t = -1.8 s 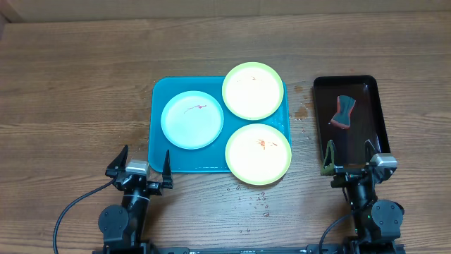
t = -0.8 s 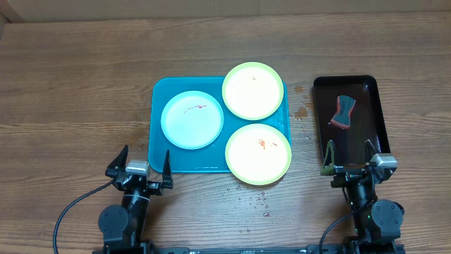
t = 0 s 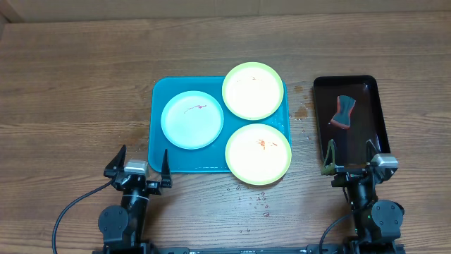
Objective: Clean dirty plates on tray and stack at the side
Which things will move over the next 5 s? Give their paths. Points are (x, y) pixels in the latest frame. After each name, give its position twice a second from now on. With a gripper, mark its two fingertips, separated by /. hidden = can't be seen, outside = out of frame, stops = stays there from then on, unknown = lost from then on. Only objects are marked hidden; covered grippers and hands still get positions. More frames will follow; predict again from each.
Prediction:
robot's left gripper: (126, 146)/(165, 150) (127, 147)/(165, 150) (127, 147)/(165, 150) (127, 146)/(165, 150) (127, 146)/(165, 150) (127, 146)/(166, 150) (127, 146)/(165, 150) (127, 146)/(165, 150) (125, 144)/(164, 148) (120, 123)/(160, 128) (127, 106)/(165, 112)

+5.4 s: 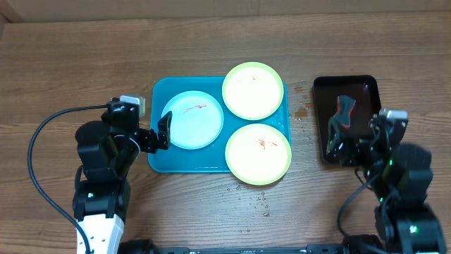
robot's left gripper: (133, 107)/(169, 114) (141, 112)/(175, 119) (139, 105)/(173, 109) (142, 108)/(176, 111) (162, 105)/(191, 103) (158, 111)/(181, 99) (144, 124)/(167, 111) (152, 135)/(170, 125) (159, 134)/(168, 128) (170, 137)/(171, 136) (167, 125)/(167, 125)
robot's right gripper: (323, 128)/(360, 125) (318, 123)/(355, 121) (313, 121)/(348, 117) (302, 104)/(334, 104) (298, 98)/(328, 98) (308, 107)/(338, 112) (325, 108)/(355, 122) (332, 109)/(362, 124) (334, 108)/(363, 123) (331, 111)/(357, 125) (331, 115)/(352, 123)

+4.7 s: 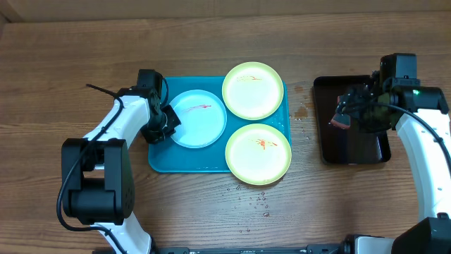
light blue plate: (196, 119) (195, 125) (194, 129) (194, 131) (194, 131) (193, 131) (195, 130) (192, 129) (192, 127) (193, 127) (195, 129)
red and green sponge: (343, 112) (343, 112) (343, 112) (343, 113) (339, 119) (272, 97) (222, 116) (207, 123) (205, 122) (206, 122) (203, 124)
robot's left gripper: (170, 134)/(170, 134) (164, 122)/(164, 122) (165, 125)/(165, 125) (165, 126)/(165, 126) (165, 125)/(165, 125) (163, 125)/(164, 126) (165, 128)/(165, 128) (162, 127)/(162, 127) (163, 122)/(163, 122) (166, 119)/(166, 119) (168, 119)/(168, 119)
robot's right gripper: (332, 114)/(355, 125) (331, 111)/(352, 117) (329, 109)/(345, 113) (335, 113)/(345, 115) (339, 123)/(340, 123) (270, 98)/(270, 98) (215, 123)/(215, 123) (204, 130)/(204, 130) (204, 130)/(204, 130) (205, 128)/(205, 128) (197, 129)/(197, 129)

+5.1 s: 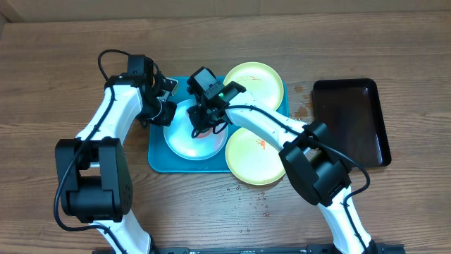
light blue plate: (196, 130) (196, 128) (198, 125) (199, 122) (197, 119) (191, 115) (177, 106) (165, 82) (165, 82) (171, 86) (176, 89)
red and green sponge: (202, 124) (216, 125) (215, 120) (213, 116) (211, 107) (209, 93) (246, 62) (274, 56) (274, 58) stops
robot's left gripper: (169, 119)/(169, 119) (167, 120)/(167, 120) (166, 121)/(166, 121) (170, 120)/(170, 120) (169, 119)/(169, 119) (167, 111)/(167, 111) (142, 99)/(142, 99) (146, 78)/(146, 78) (147, 81)/(147, 81) (165, 86)/(165, 86) (157, 95)/(157, 95)
robot's right gripper: (201, 128)/(201, 128) (214, 132)/(215, 132) (189, 140)/(189, 140) (206, 139)/(206, 139) (202, 116)/(202, 116) (197, 117)/(197, 117) (257, 66)/(257, 66) (271, 63)/(271, 63) (271, 66)/(271, 66) stops

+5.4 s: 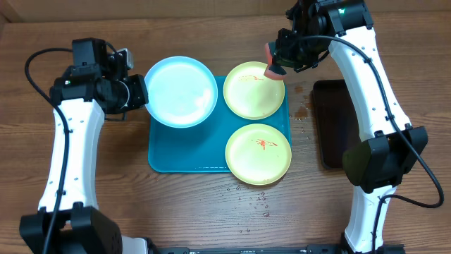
light blue plate: (181, 92) (154, 100) (129, 107) (111, 113) (107, 116) stops
yellow-green plate: (254, 90) (254, 90) (254, 90) (254, 90) (254, 90) (254, 90) (254, 92) (238, 95) (207, 106) (207, 109) (206, 111)
red and green sponge: (275, 61) (275, 61) (275, 61) (275, 61) (276, 61) (276, 61) (277, 61) (277, 61) (274, 61) (266, 63) (262, 63)
robot's left gripper: (146, 96)/(146, 96) (128, 110)/(128, 110) (97, 119)/(97, 119) (79, 131)/(82, 129) (104, 99)/(116, 93) (211, 90)/(227, 88) (219, 98)/(228, 96) (213, 93)/(213, 93) (176, 108)/(179, 108) (173, 115)/(186, 113) (164, 115)/(177, 110)
robot's right gripper: (272, 68)/(272, 68) (272, 68)/(272, 68) (272, 68)/(272, 68) (272, 68)/(272, 68) (272, 68)/(272, 68) (273, 68)/(273, 68) (273, 69)/(273, 69) (273, 69)/(273, 69) (266, 69)/(266, 69) (260, 71)/(260, 71) (260, 70)/(260, 70)

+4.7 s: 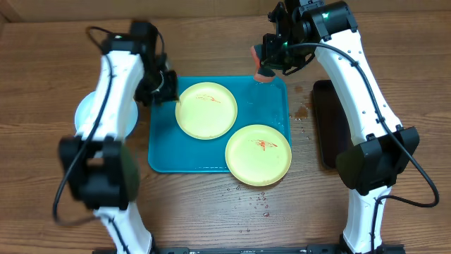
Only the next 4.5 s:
yellow-green plate: (206, 111) (206, 111) (203, 114) (202, 115) (202, 115) (206, 118) (206, 121) (201, 120) (203, 123) (205, 127)
yellow-green plate: (259, 155) (259, 155) (259, 155) (259, 155) (259, 155) (263, 159) (268, 166) stops
red and green sponge: (263, 64) (262, 62) (261, 61) (246, 67) (247, 66) (246, 68) (236, 81) (219, 103) (212, 117) (205, 120)
robot's left gripper: (163, 103)/(178, 100) (173, 130)/(183, 125) (186, 132)/(193, 128) (183, 134)/(188, 131) (180, 139)/(188, 135) (183, 132)/(183, 132) (173, 129)/(173, 129) (171, 130)/(171, 130) (173, 132)/(173, 132) (176, 134)/(176, 134)
robot's right gripper: (260, 71)/(260, 71) (260, 70)/(260, 70) (258, 69)/(258, 69) (245, 74)/(245, 74) (245, 73)/(245, 73) (245, 73)/(245, 73) (240, 90)/(240, 90) (214, 115)/(214, 115) (212, 119)/(212, 119) (203, 130)/(203, 130)

